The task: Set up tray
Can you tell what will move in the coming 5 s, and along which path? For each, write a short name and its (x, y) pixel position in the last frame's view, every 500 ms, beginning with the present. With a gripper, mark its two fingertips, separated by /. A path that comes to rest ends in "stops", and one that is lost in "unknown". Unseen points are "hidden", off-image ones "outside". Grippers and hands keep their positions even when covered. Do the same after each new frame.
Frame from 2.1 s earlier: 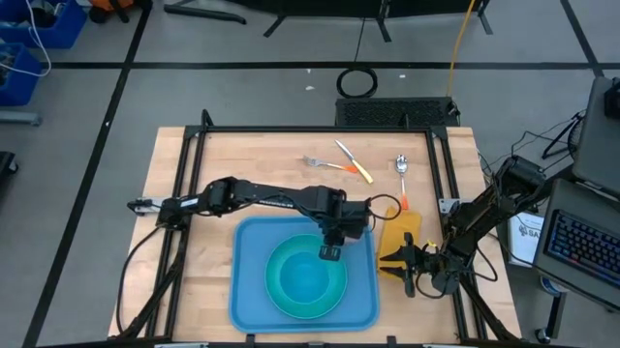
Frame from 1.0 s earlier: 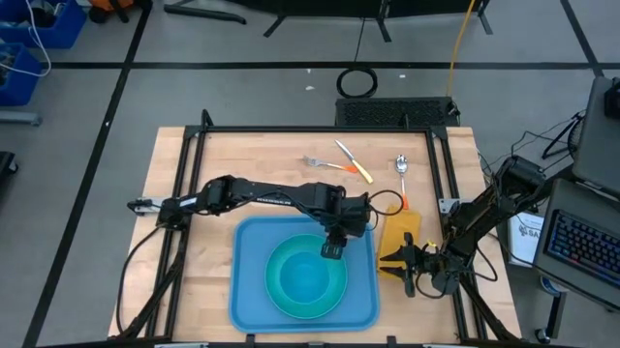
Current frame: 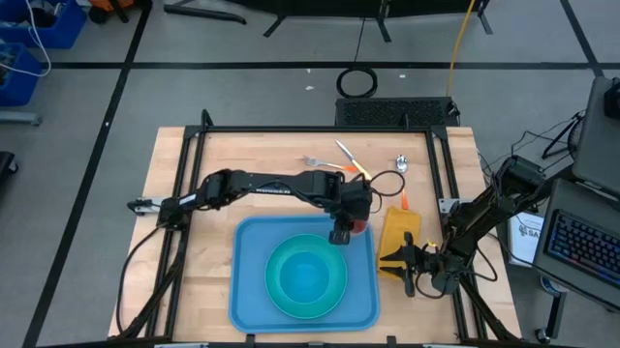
robot's left gripper: (354, 218)/(352, 226) (352, 212)/(352, 216) (328, 235)/(328, 236) (311, 261)/(311, 261) (282, 265)/(282, 266) (269, 279)/(269, 279) stops
robot's right gripper: (380, 268)/(380, 261) (380, 268)/(381, 261) (380, 273)/(380, 265) (378, 288)/(377, 283) (371, 285)/(371, 284) (387, 271)/(387, 270) (402, 285)/(403, 275) (408, 286)/(410, 276) (410, 282)/(412, 271) (409, 275)/(409, 270) (401, 278)/(401, 277)

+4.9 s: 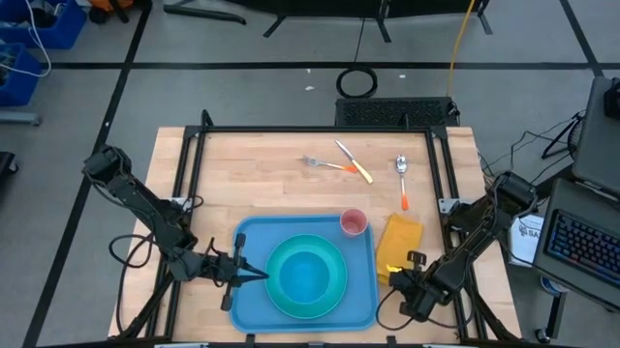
yellow napkin: (397, 250) (397, 243) (396, 237) (395, 233) (394, 228) (391, 219) (381, 204) (361, 191) (337, 192) (318, 193) (302, 192)
robot's left gripper: (270, 276)/(270, 277) (270, 276)/(270, 277) (272, 271)/(272, 273) (272, 270)/(272, 273) (272, 271)/(272, 272) (272, 271)/(272, 272) (272, 270)/(272, 273) (272, 270)/(272, 273) (272, 270)/(272, 273) (274, 263)/(274, 266) (275, 246)/(275, 249)
robot's right gripper: (404, 277)/(404, 277) (401, 274)/(401, 274) (406, 260)/(406, 260) (402, 251)/(402, 251) (402, 237)/(402, 237) (402, 216)/(402, 216) (398, 197)/(398, 197) (372, 186)/(372, 186) (346, 186)/(346, 186) (325, 183)/(325, 183) (310, 189)/(310, 189)

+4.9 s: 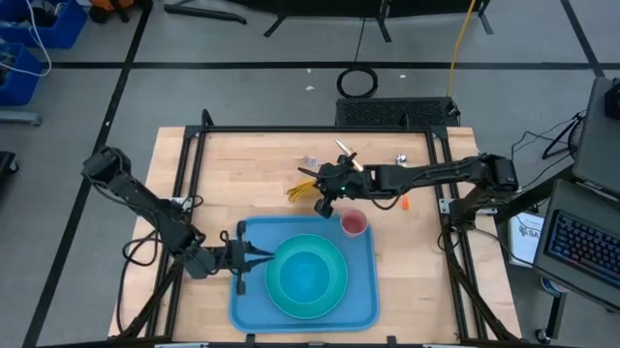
yellow napkin: (305, 189) (295, 197) (291, 198) (290, 198) (290, 198) (290, 199) (289, 200) (286, 202) (282, 203) (279, 205) (268, 213)
robot's left gripper: (275, 254)/(275, 257) (274, 228)/(275, 231) (275, 215)/(279, 225) (274, 199)/(284, 218) (276, 192)/(286, 212) (277, 198)/(283, 212) (279, 203)/(279, 204) (275, 208)/(275, 209) (272, 209)/(272, 210) (265, 213)/(265, 214) (256, 225)/(256, 226)
robot's right gripper: (313, 185)/(313, 185) (300, 194)/(300, 194) (296, 193)/(296, 193) (295, 194)/(295, 194) (295, 194)/(295, 194) (294, 197)/(294, 197) (294, 199)/(294, 199) (293, 204)/(294, 204) (290, 212)/(290, 210) (286, 219)/(288, 207) (283, 221)/(285, 207)

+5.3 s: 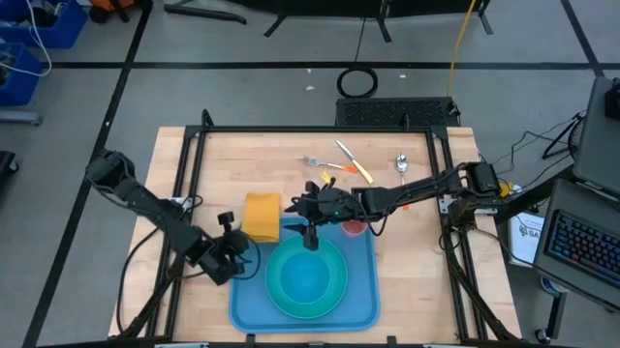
yellow napkin: (261, 217) (253, 227) (250, 239) (247, 251) (247, 263) (248, 272) (249, 280) (248, 284) (247, 288) stops
robot's left gripper: (253, 236)/(253, 237) (248, 251)/(248, 251) (245, 265)/(245, 265) (241, 278)/(241, 278) (237, 290)/(237, 290) (240, 295)/(239, 299) (240, 299)/(239, 308) (235, 312)/(232, 320) (234, 311)/(232, 319) (238, 307)/(236, 316) (250, 279)/(250, 287)
robot's right gripper: (283, 226)/(285, 212) (285, 239)/(285, 224) (287, 252)/(286, 237) (287, 254)/(286, 238) (287, 254)/(286, 239) (288, 257)/(287, 242) stops

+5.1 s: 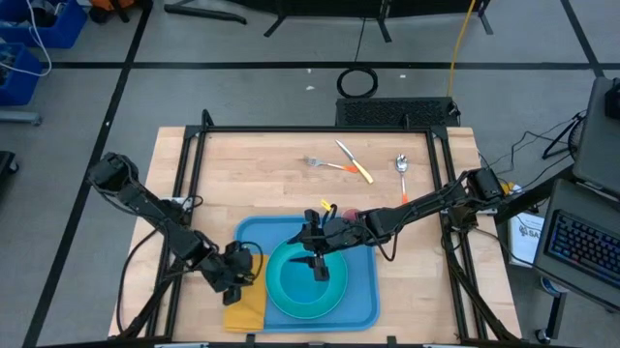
yellow napkin: (246, 292) (246, 292) (255, 295) (259, 283) (263, 270) (266, 261) stops
blue tray: (304, 274) (304, 274) (312, 274) (317, 266) stops
green plate: (306, 276) (306, 276) (314, 277) (318, 270) stops
pink cup: (354, 224) (354, 224) (361, 224) (369, 221) stops
robot's left gripper: (253, 275)/(253, 283) (254, 272)/(254, 274) (261, 274)/(261, 275) (265, 262)/(265, 262) (269, 250)/(269, 250) (271, 241)/(272, 242) (275, 238)/(276, 239) (275, 239)/(276, 240) (273, 237)/(274, 240) (270, 251)/(270, 253) (269, 256)/(269, 257)
robot's right gripper: (289, 260)/(287, 245) (289, 260)/(288, 245) (290, 260)/(288, 245) (290, 260)/(288, 245) (290, 260)/(288, 245) (290, 260)/(288, 245) (290, 260)/(288, 245) (290, 262)/(288, 246) (306, 260)/(306, 243) (331, 263)/(333, 247) (352, 268)/(352, 267)

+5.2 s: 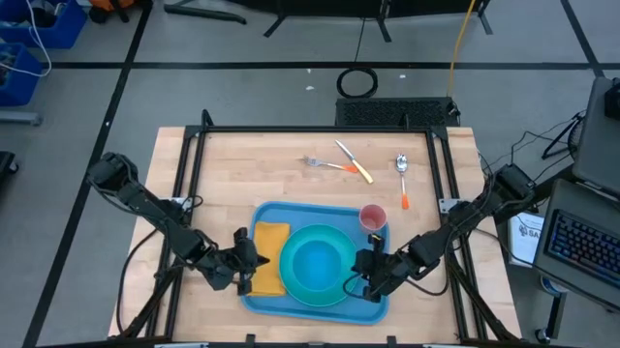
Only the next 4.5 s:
robot's left gripper: (270, 260)/(270, 260) (270, 262)/(270, 262) (268, 263)/(268, 263) (265, 263)/(265, 263) (265, 263)/(265, 263) (265, 263)/(265, 263) (266, 264)/(266, 265) (270, 266)/(271, 267) (271, 261)/(271, 262) (273, 240)/(273, 241)
robot's right gripper: (351, 270)/(351, 270) (351, 270)/(351, 270) (347, 272)/(347, 272) (351, 275)/(351, 275) (355, 274)/(355, 274) (356, 275)/(356, 275) (353, 278)/(353, 278) (351, 276)/(351, 276) (345, 266)/(345, 266) (333, 243)/(333, 243)

